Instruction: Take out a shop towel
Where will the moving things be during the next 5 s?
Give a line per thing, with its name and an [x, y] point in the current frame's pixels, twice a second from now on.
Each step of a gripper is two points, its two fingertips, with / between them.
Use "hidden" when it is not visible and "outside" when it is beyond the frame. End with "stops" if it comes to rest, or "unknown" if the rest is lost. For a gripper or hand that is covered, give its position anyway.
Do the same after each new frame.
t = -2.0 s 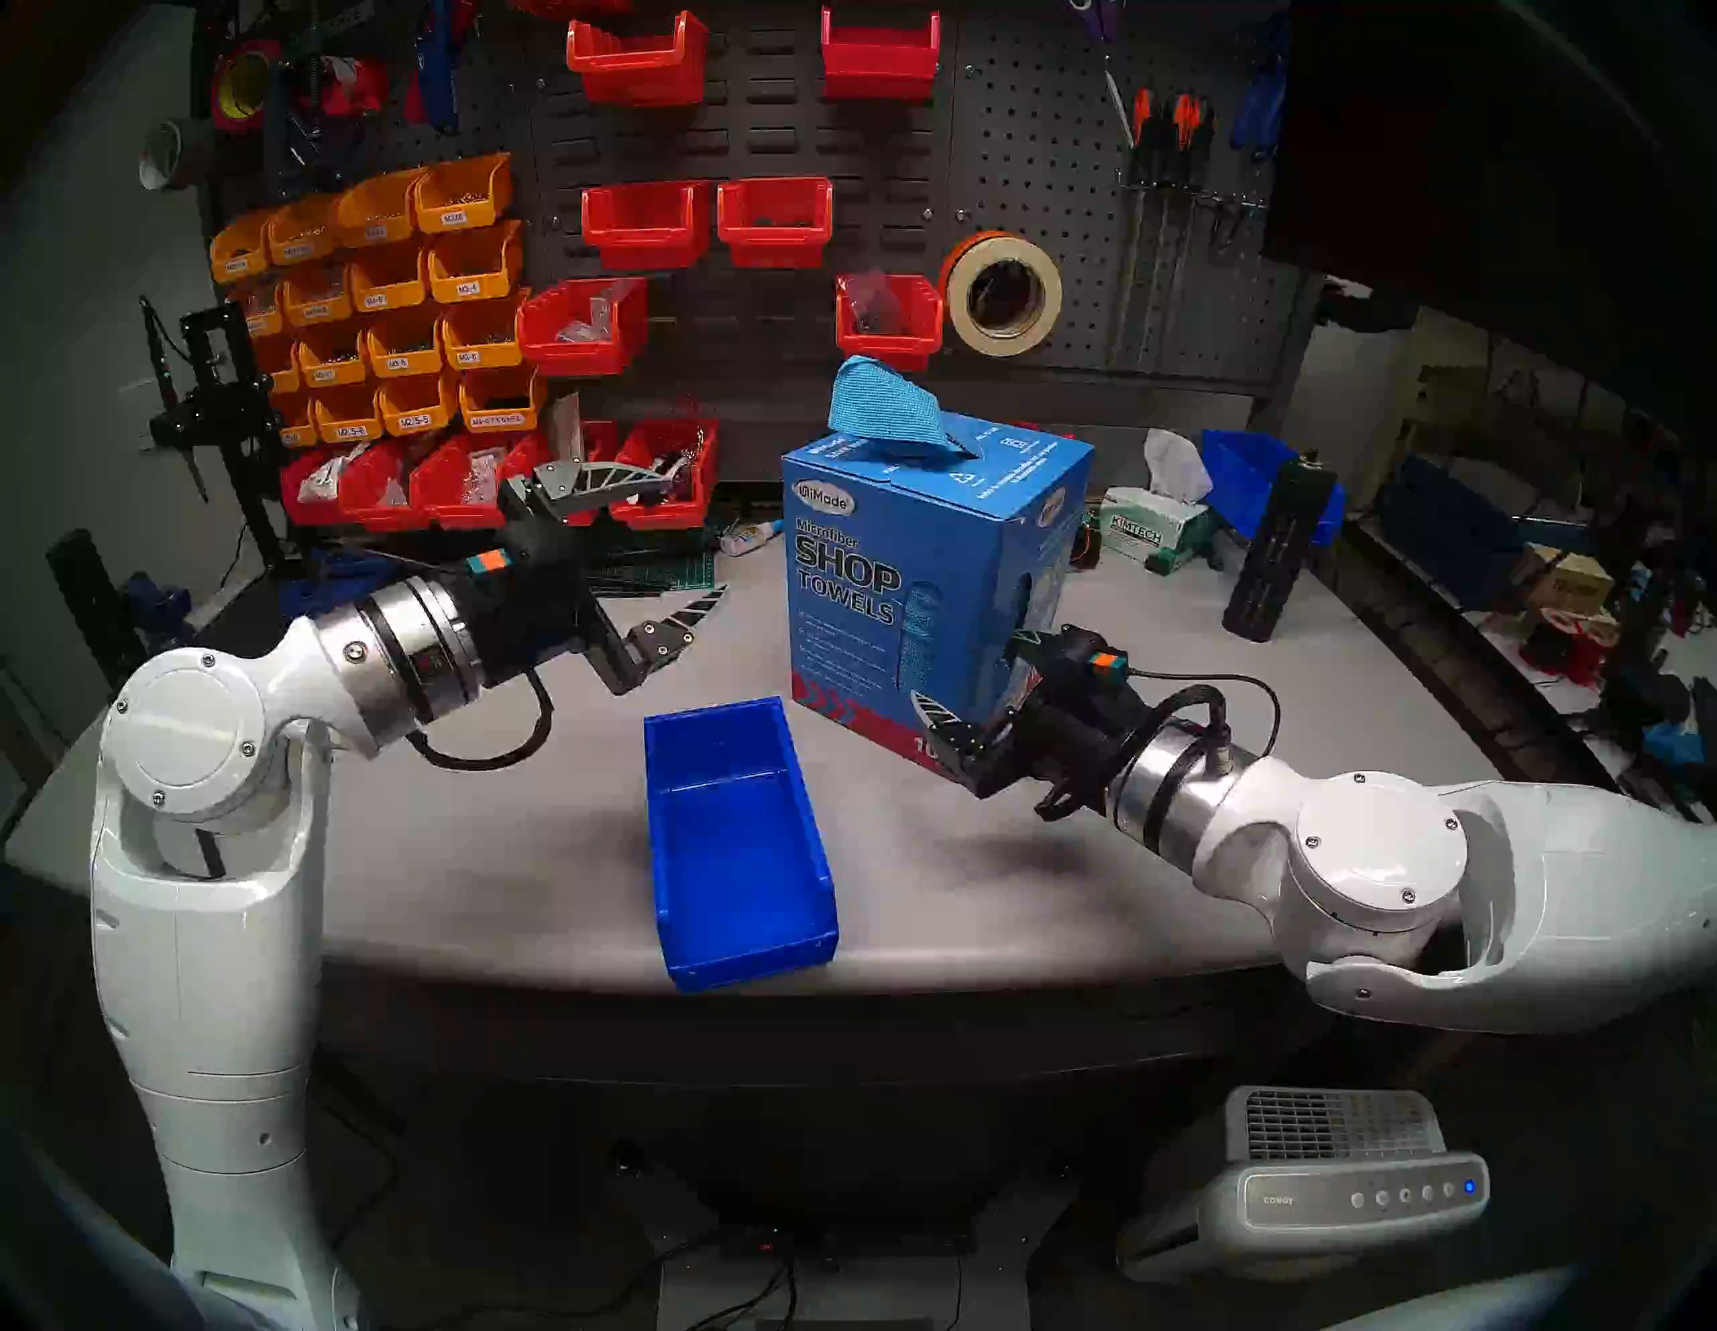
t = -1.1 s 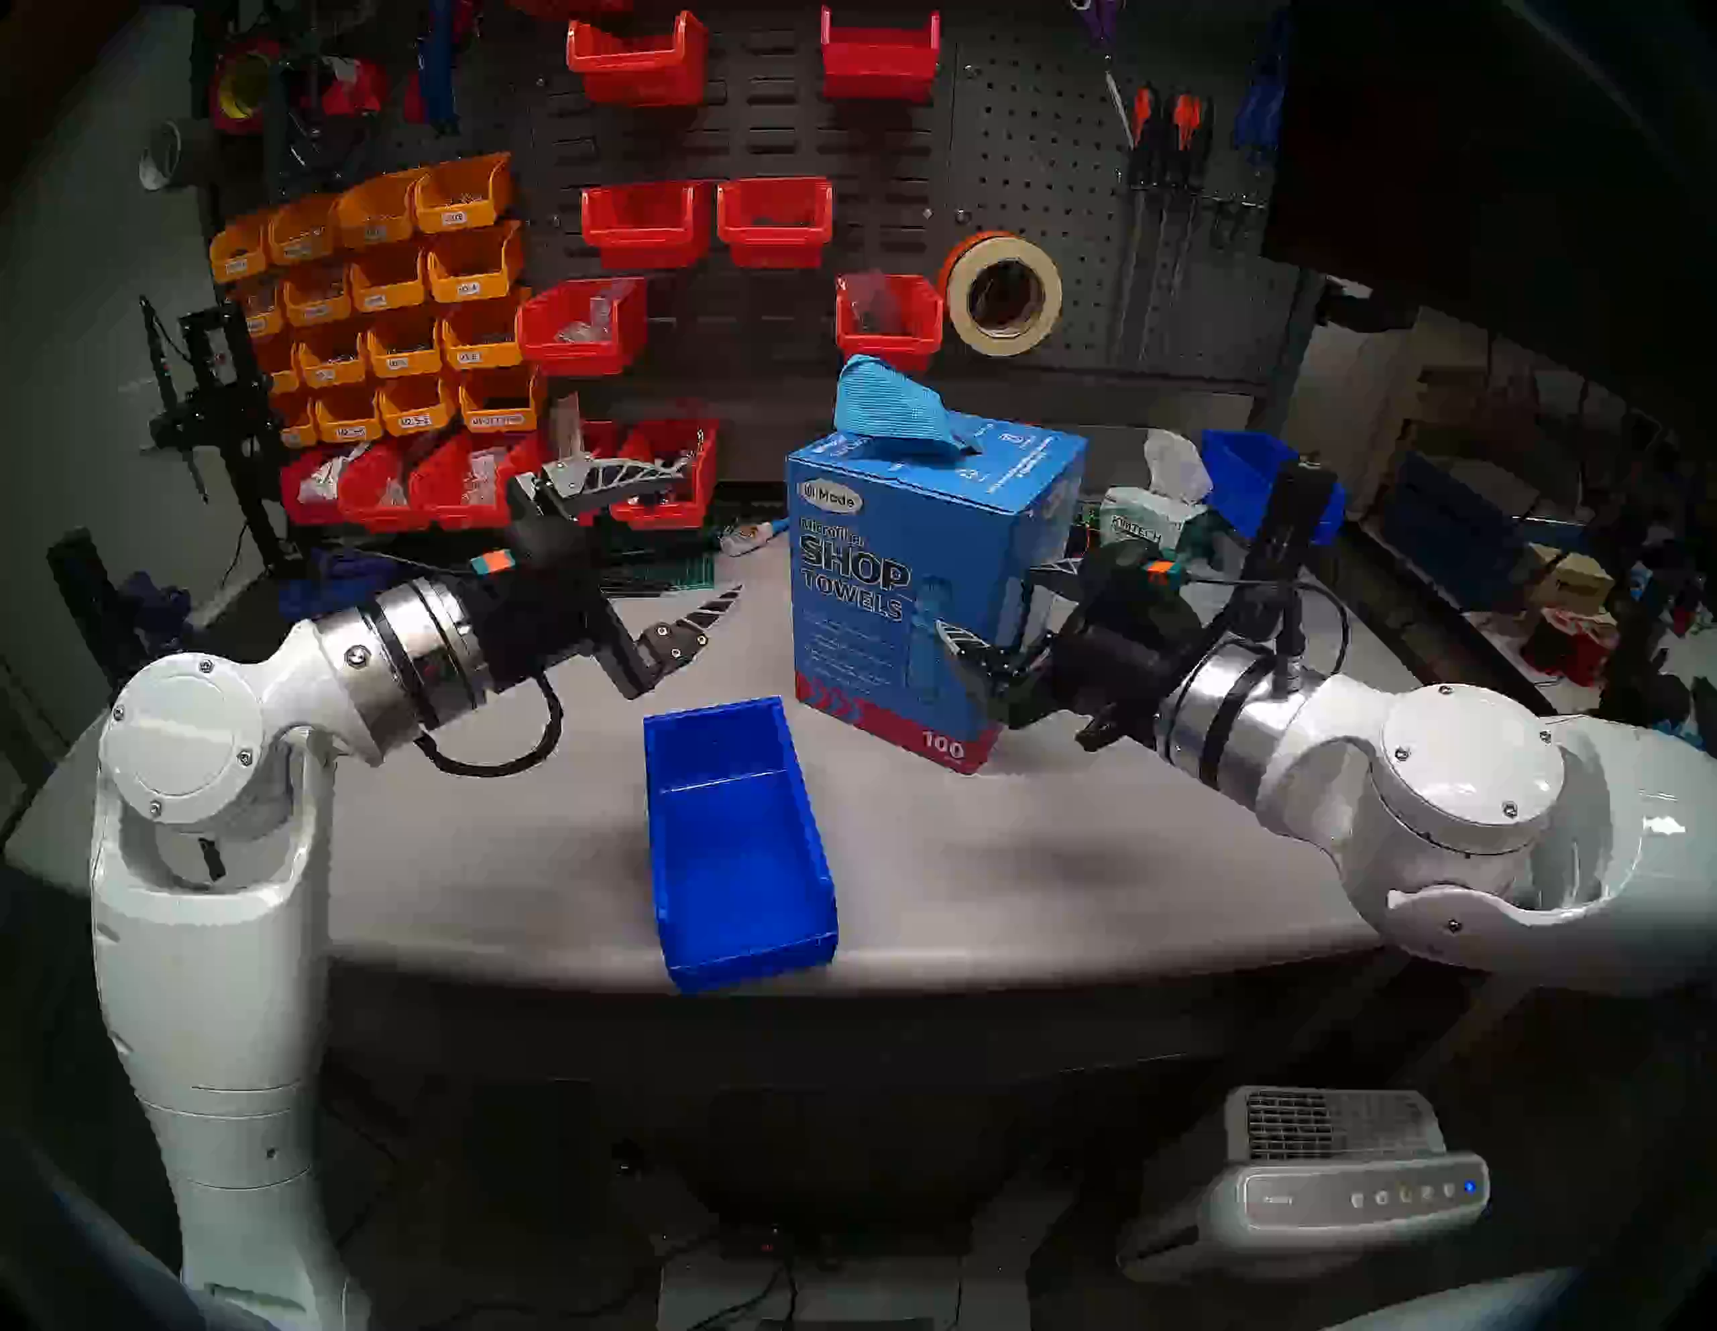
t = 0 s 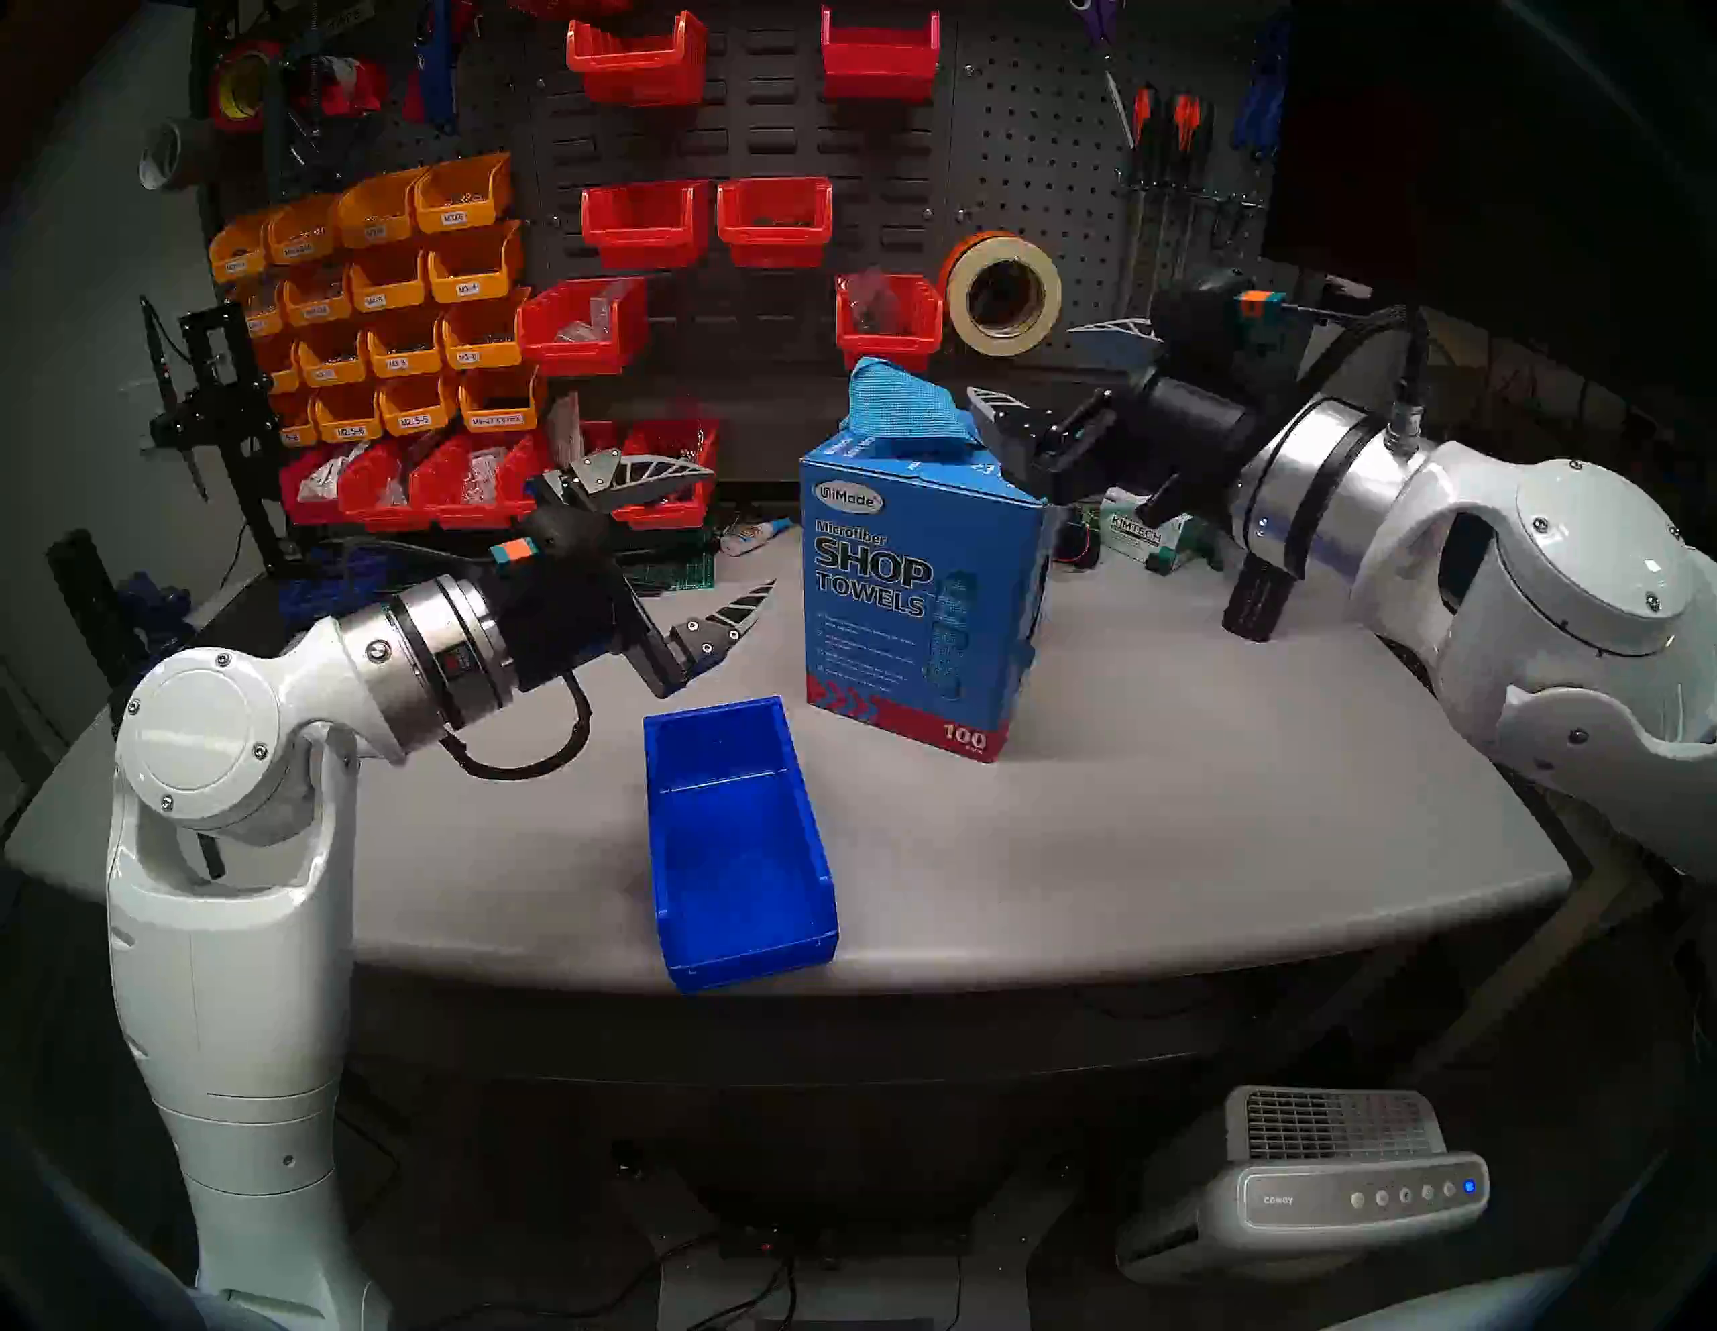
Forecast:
robot's left gripper: [661, 484]/[730, 589] [728, 466]/[803, 557] [799, 457]/[874, 530] [841, 432]/[916, 506] [833, 440]/[902, 512] [828, 452]/[892, 530] [817, 463]/[877, 544] [814, 466]/[873, 549] [822, 465]/[879, 550] [835, 465]/[894, 550] [833, 465]/[894, 548]
robot's right gripper: [1117, 348]/[1018, 409] [1111, 335]/[1015, 403] [1130, 322]/[1033, 386] [1135, 303]/[1039, 369] [1125, 287]/[1032, 359] [1098, 298]/[1007, 377] [1087, 358]/[1002, 435] [1076, 382]/[994, 459] [1075, 395]/[1001, 462] [1051, 402]/[986, 469] [1027, 393]/[964, 462]

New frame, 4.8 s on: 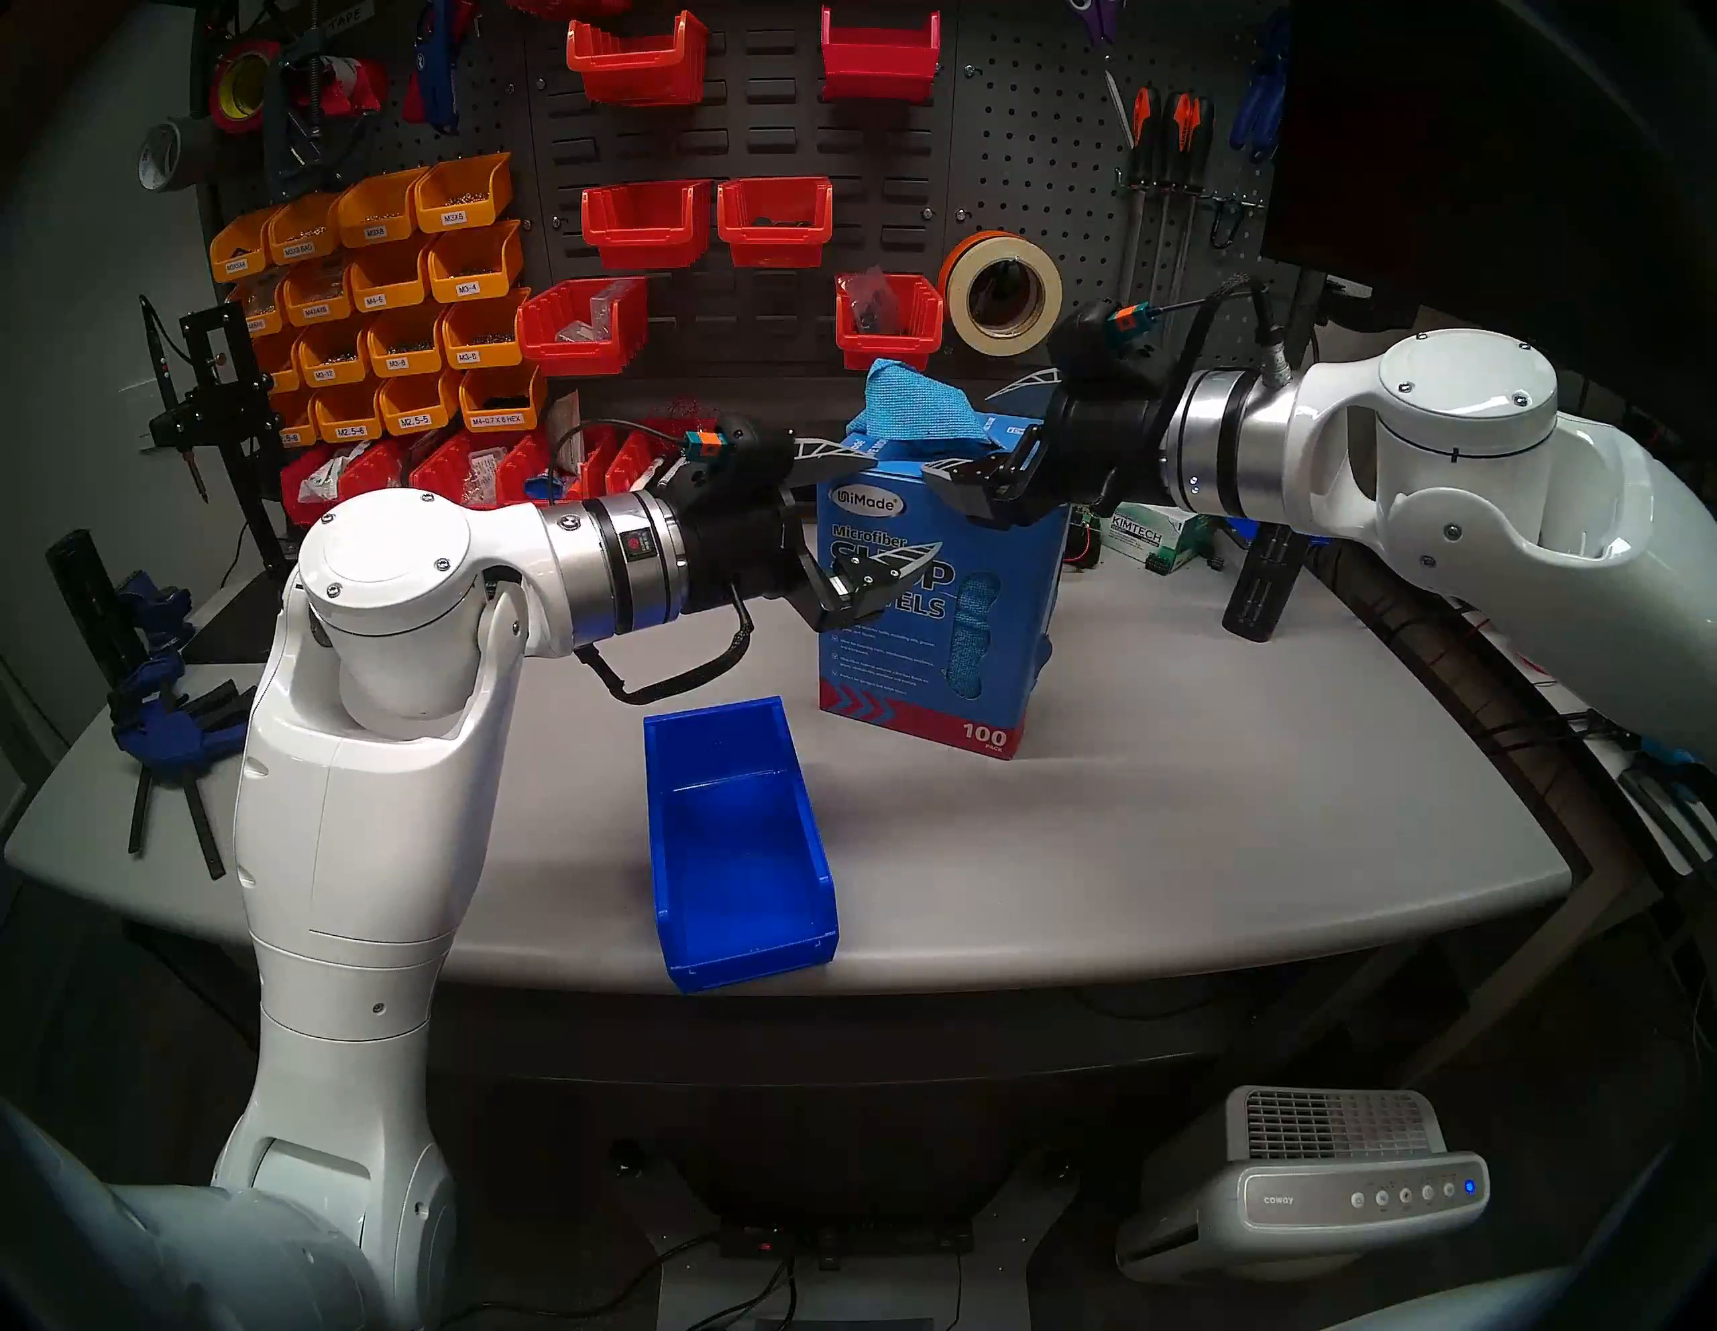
blue shop towel: [915, 411] [919, 407] [924, 403] [928, 400] [928, 394] [931, 377] [937, 360] [943, 344] [947, 322] [954, 289] [961, 256]
robot's left gripper: [836, 465]/[896, 549] [825, 465]/[886, 547] [797, 463]/[858, 542] [800, 463]/[861, 543] [804, 466]/[865, 546] [808, 468]/[869, 548] [812, 468]/[873, 549] [815, 464]/[877, 546] stops
robot's right gripper: [1033, 399]/[969, 468] [1003, 410]/[978, 438] [977, 425]/[975, 427] [1003, 392]/[1001, 394] [1012, 363]/[1010, 365] [1021, 320]/[1019, 322] [1038, 261]/[1036, 263] [1050, 204]/[1048, 206] [1058, 157]/[1056, 158] [1077, 118]/[1075, 119] [1088, 65]/[1086, 66]

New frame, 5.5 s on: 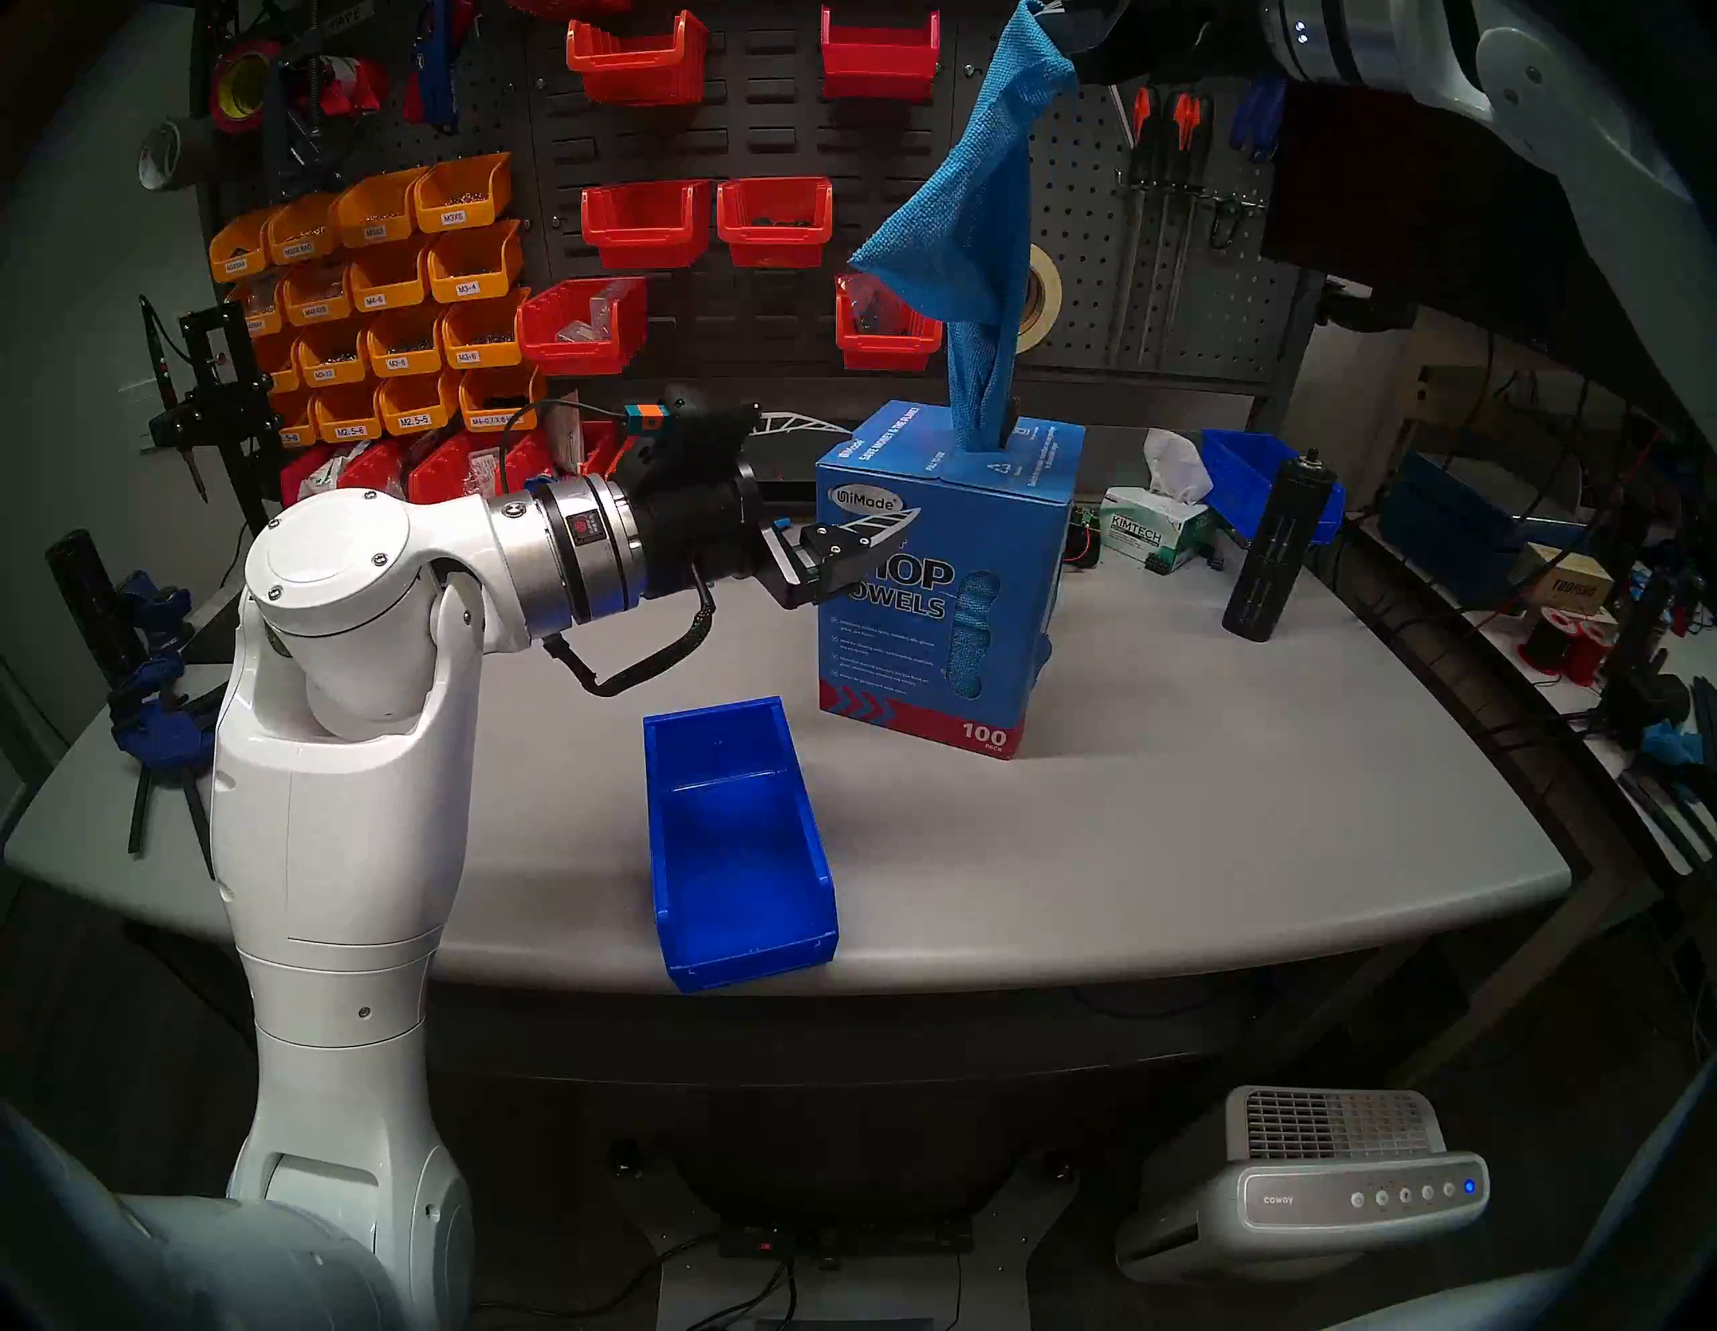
blue shop towel: [969, 223] [973, 218] [982, 194] [983, 177] [981, 164] [979, 156] [976, 156] [966, 158] [947, 158] stops
robot's left gripper: [805, 437]/[869, 518] [822, 415]/[886, 491] [883, 396]/[947, 468] [893, 384]/[959, 454] [908, 393]/[973, 459] [927, 394]/[993, 458] [916, 377]/[984, 438] [901, 382]/[970, 421] [897, 357]/[967, 392] [923, 358]/[995, 391] [953, 365]/[1026, 401]
robot's right gripper: [1078, 8]/[1076, 10] outside outside outside outside outside outside outside outside stops

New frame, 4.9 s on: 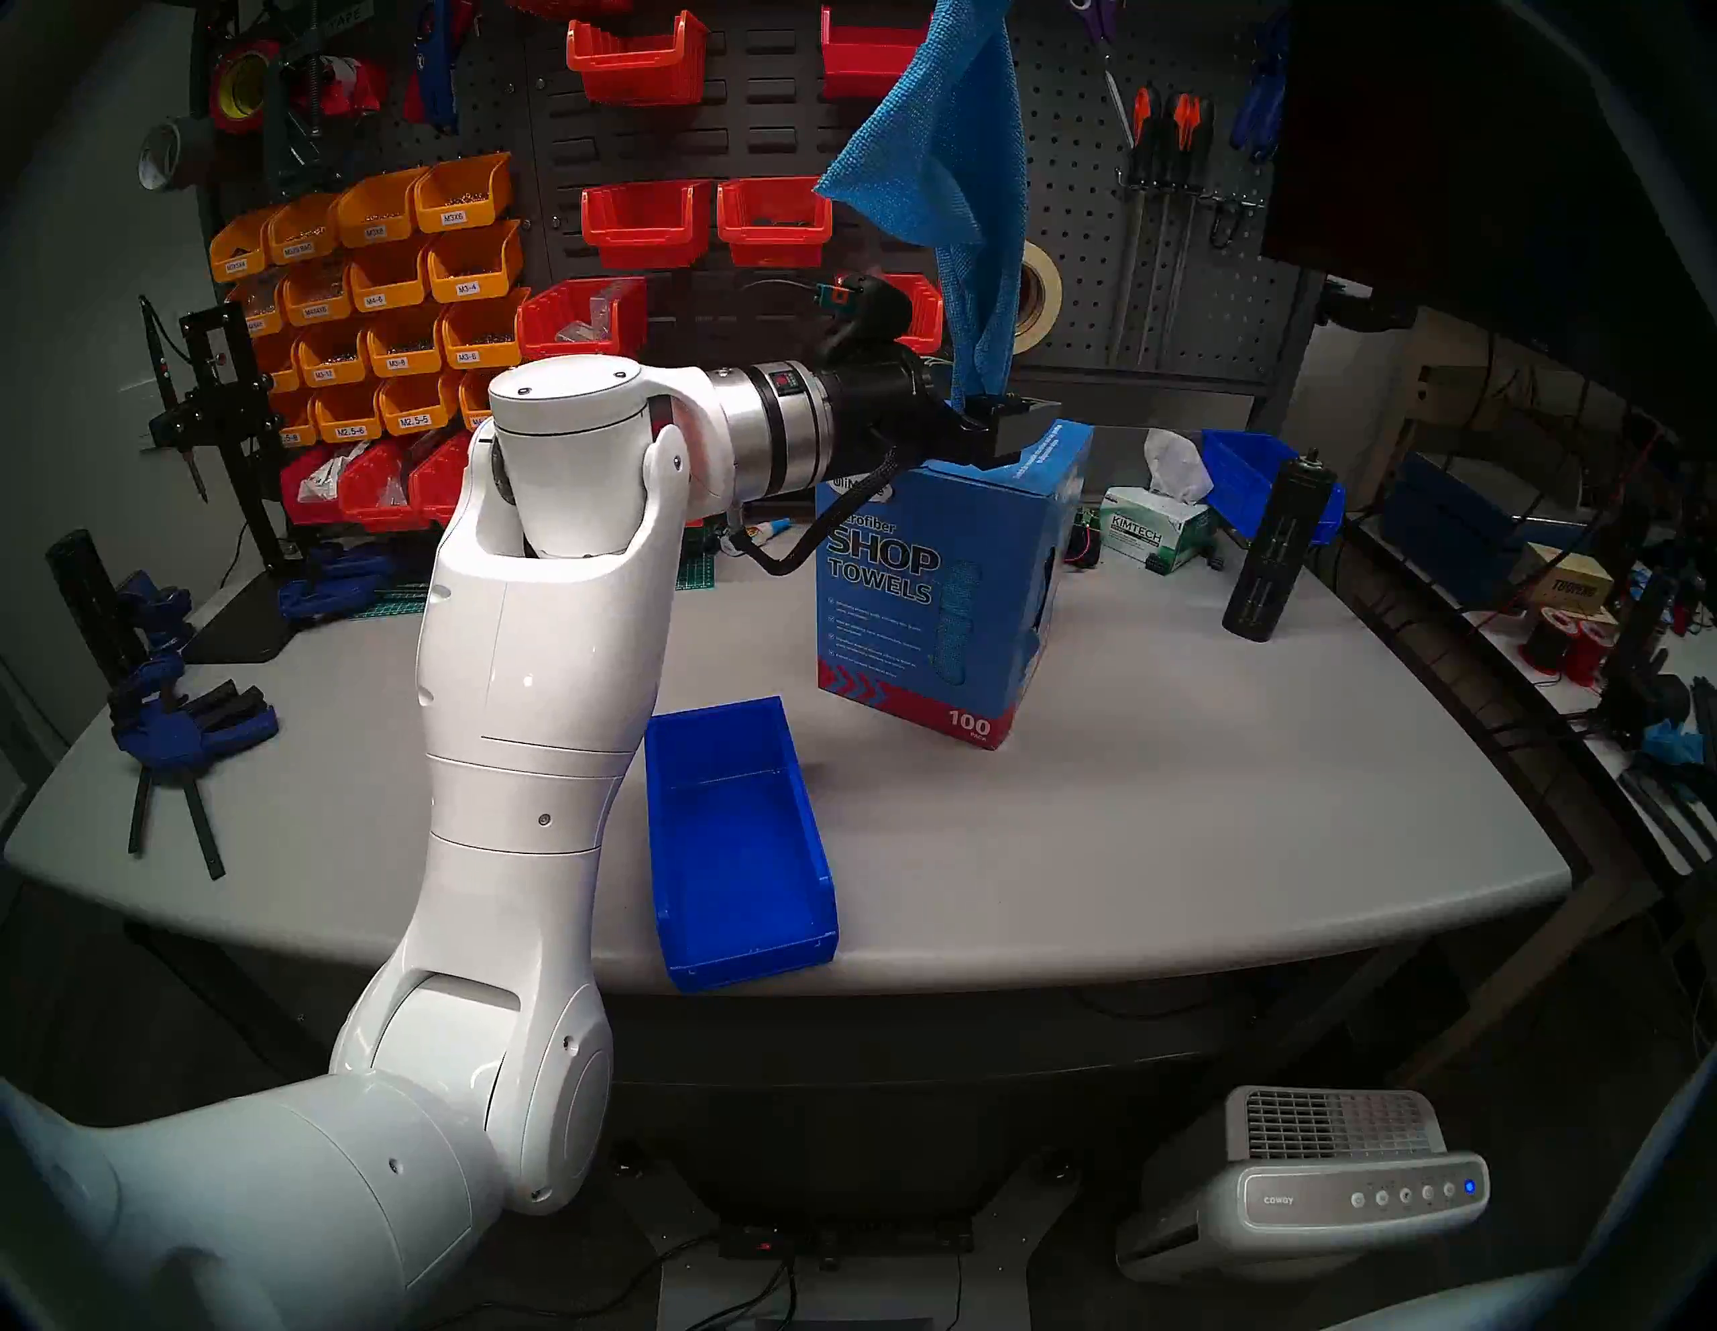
blue shop towel: [944, 156] [942, 134] [939, 113] [937, 97] [954, 80] [953, 77] [979, 61] [1044, 29] [1086, 19] [1113, 58] [1144, 103]
blue shop towel: hidden hidden [976, 376] [981, 371] [994, 365] [996, 353] [986, 340] [1000, 343] [1015, 350] [1002, 345] [988, 342]
robot's left gripper: [950, 363]/[1023, 399] [970, 378]/[972, 379] [953, 376]/[956, 378] [957, 371]/[959, 373] [974, 377]/[977, 379] [984, 377]/[987, 379] [977, 402]/[980, 404] [976, 396]/[979, 397] [971, 421]/[973, 423] [958, 402]/[961, 403] [919, 372]/[981, 406]

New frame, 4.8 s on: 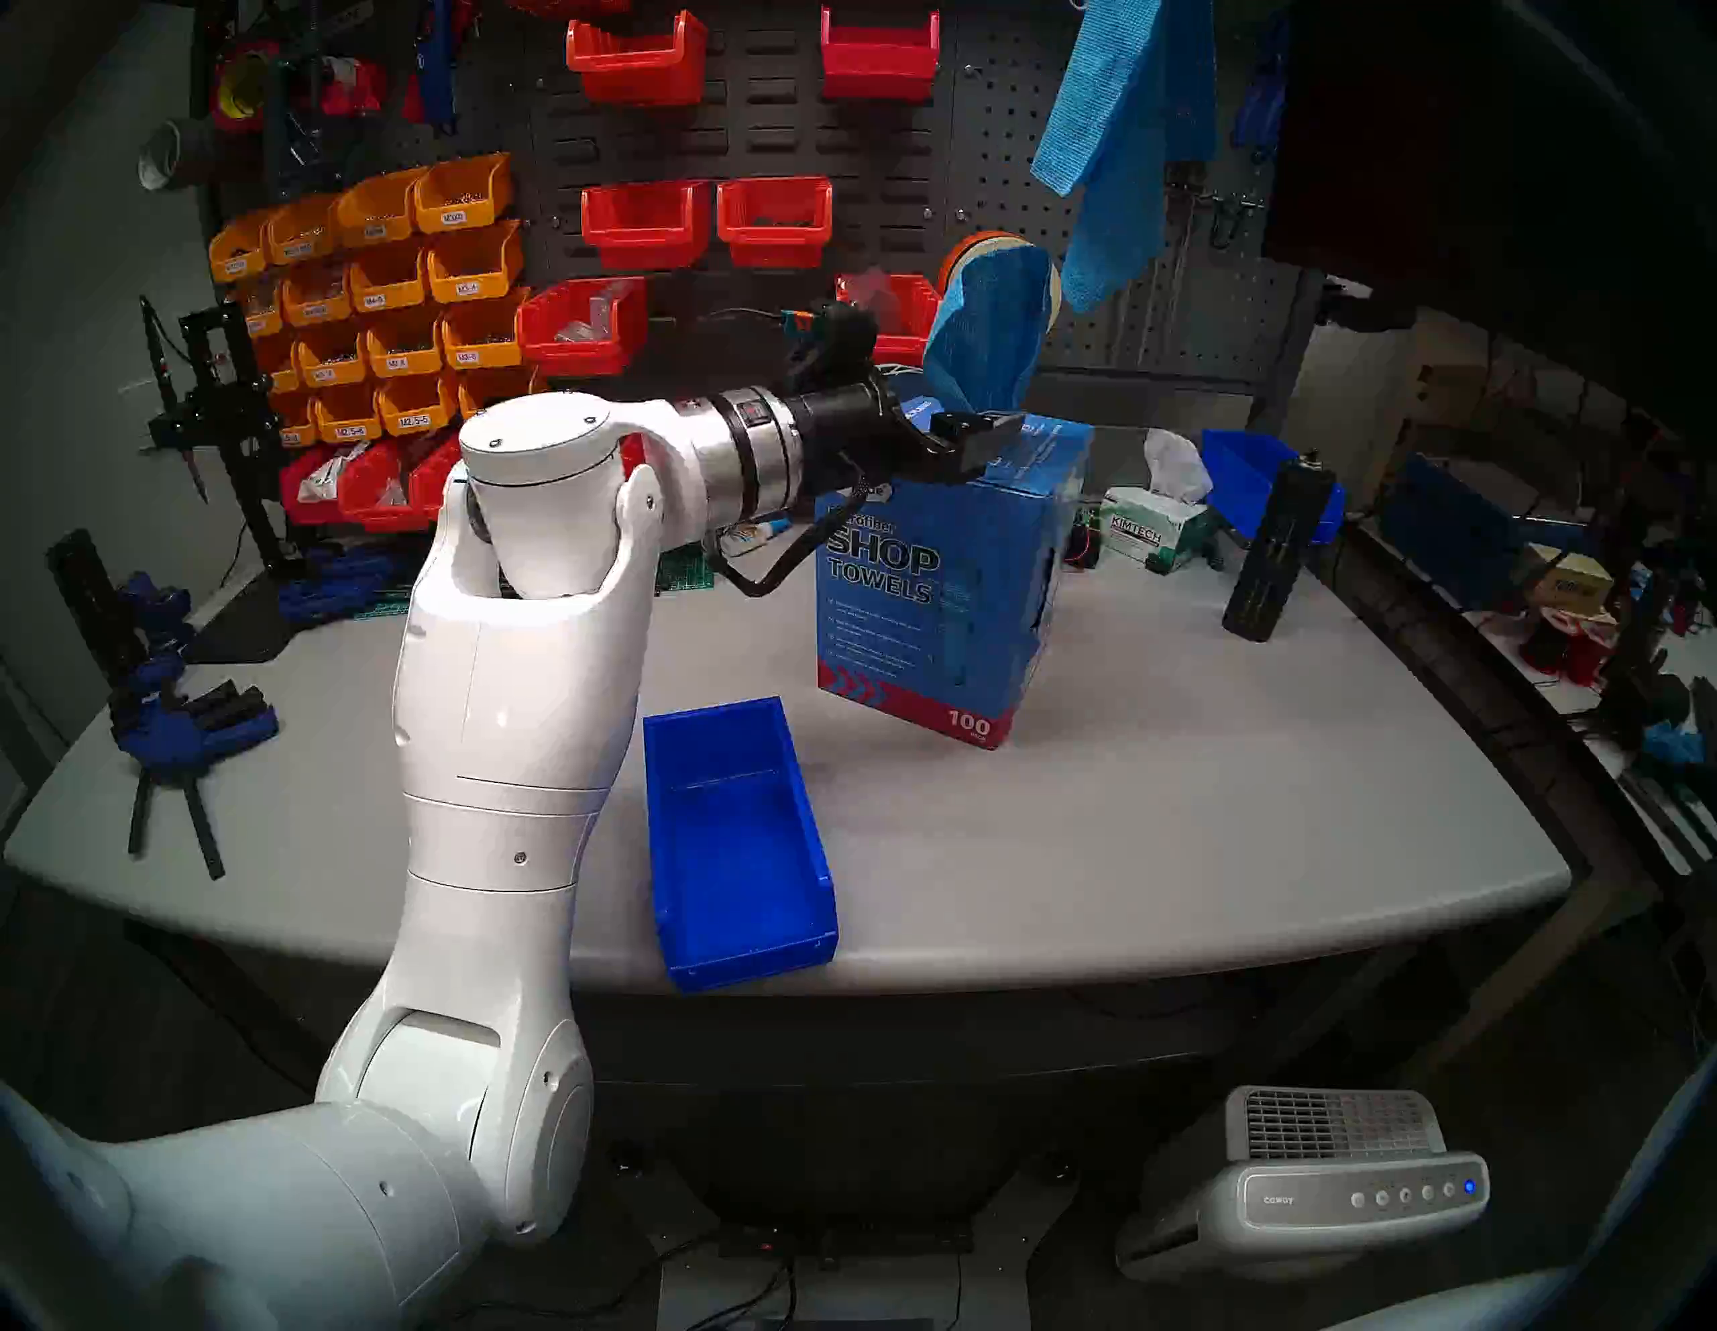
blue shop towel: [1132, 94] [1163, 118] [1206, 157] [1197, 215] [1180, 319] [1174, 398] [1147, 336] [1018, 263] [836, 326] [686, 462] [676, 523]
blue shop towel: [987, 338] [990, 348] [944, 351] [917, 352] stops
robot's left gripper: [950, 390]/[953, 392] [895, 361]/[968, 402] [760, 293]/[830, 327] [705, 283]/[769, 317] [637, 304]/[697, 339] [599, 330]/[656, 366] [578, 333]/[635, 371] [489, 313]/[547, 348] [463, 304]/[519, 339] [446, 314]/[500, 341] [420, 334]/[469, 363]
robot's right gripper: outside outside outside outside [1300, 90]/[1298, 91] [1285, 228]/[1283, 230] [1272, 107]/[1270, 108] outside [900, 74]/[898, 76] [728, 228]/[725, 231] [694, 330]/[691, 332]

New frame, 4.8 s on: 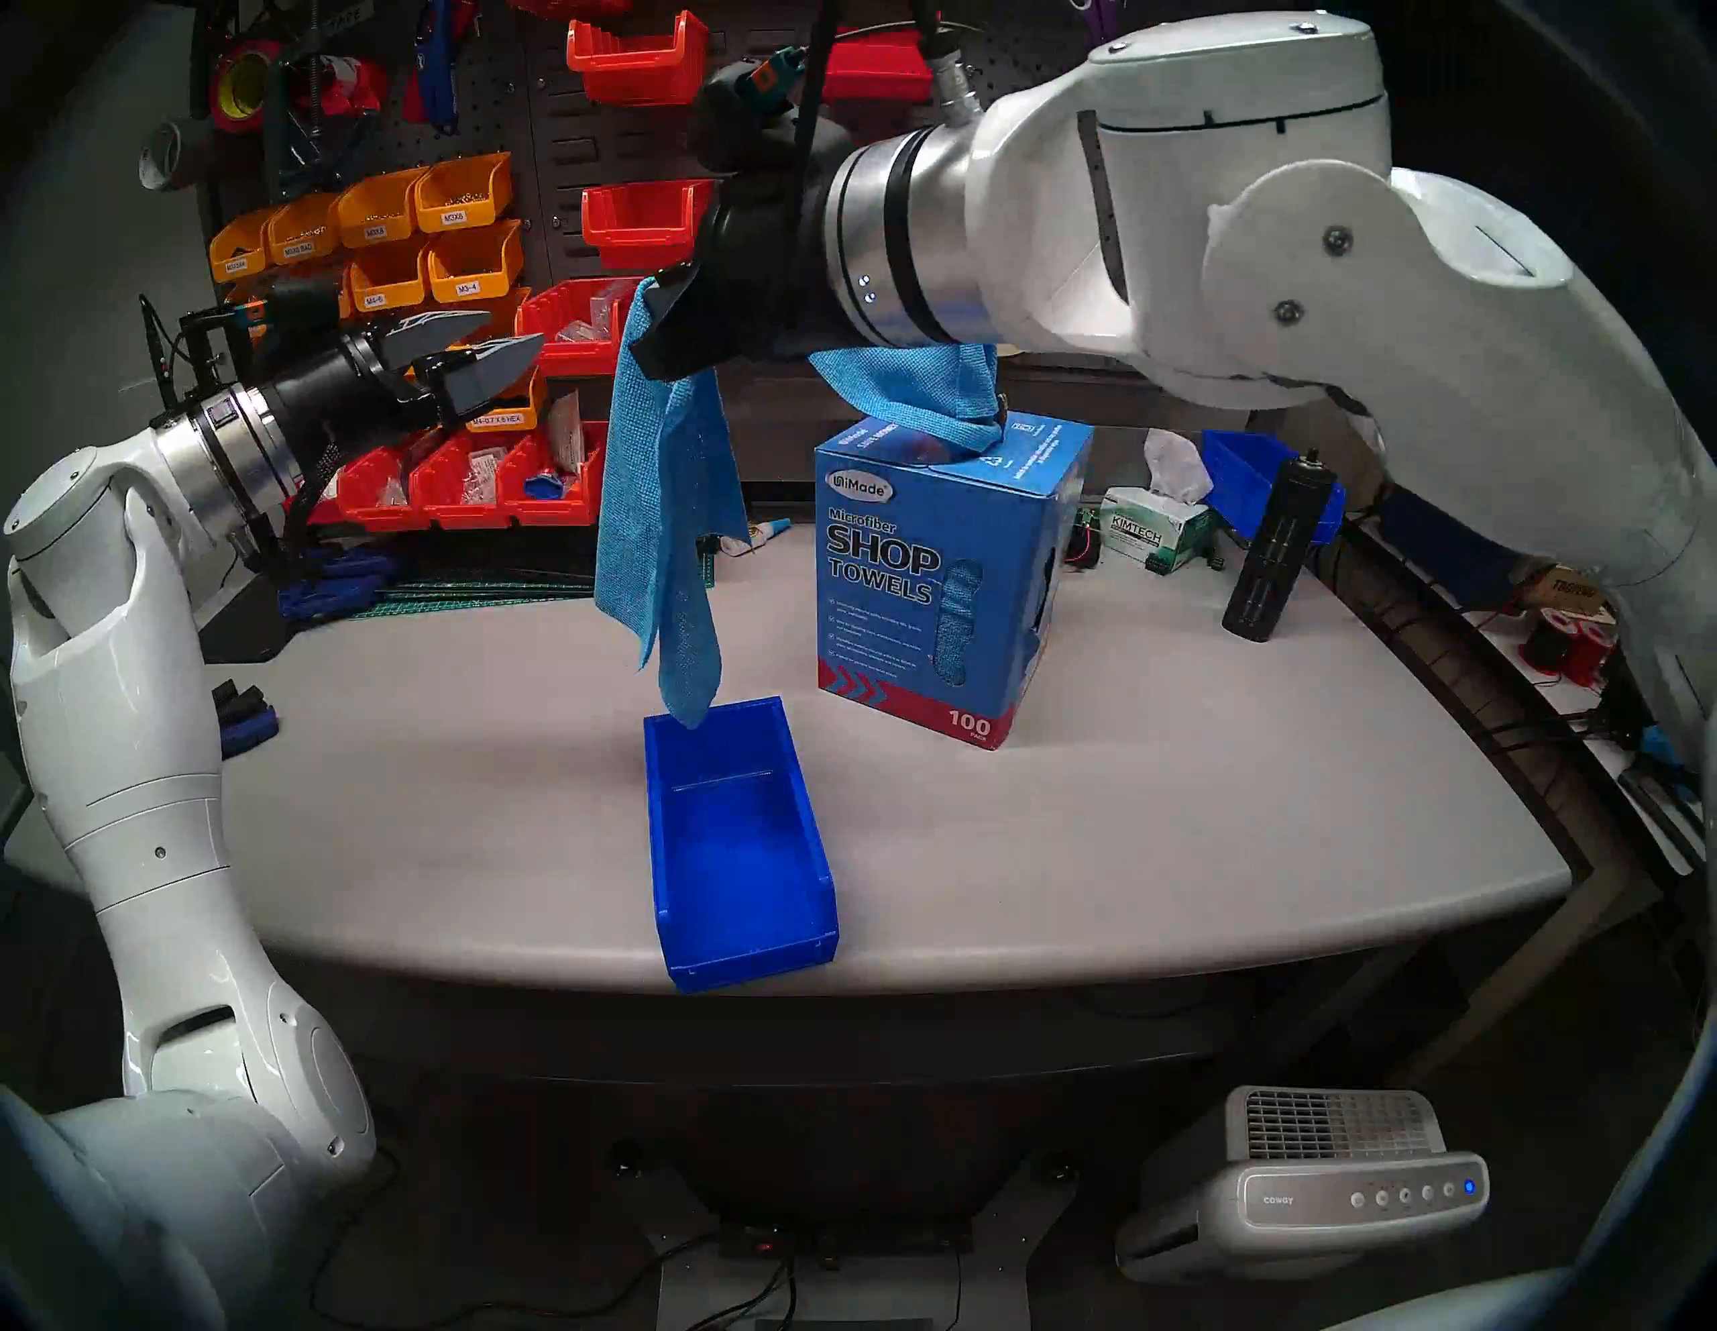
blue shop towel: [668, 494] [687, 566] [681, 582] [663, 633] [645, 684] [630, 725] stops
robot's left gripper: [435, 324]/[486, 352] [405, 361]/[452, 391] [381, 359]/[426, 388] [380, 363]/[423, 393] [384, 367]/[427, 398] [413, 384]/[457, 427] [453, 414]/[501, 466] [478, 426]/[529, 481] [543, 457]/[601, 516] [558, 490]/[627, 549] [545, 472]/[622, 528]
robot's right gripper: [687, 286]/[685, 288] [704, 376]/[701, 378] [674, 385]/[671, 387] [663, 399]/[648, 407] [729, 368]/[621, 423] [825, 228]/[689, 265] [1006, 226]/[866, 240] [1214, 267]/[1084, 255] [1297, 390]/[1178, 374] [1342, 438]/[1228, 421] [1337, 441]/[1226, 426]

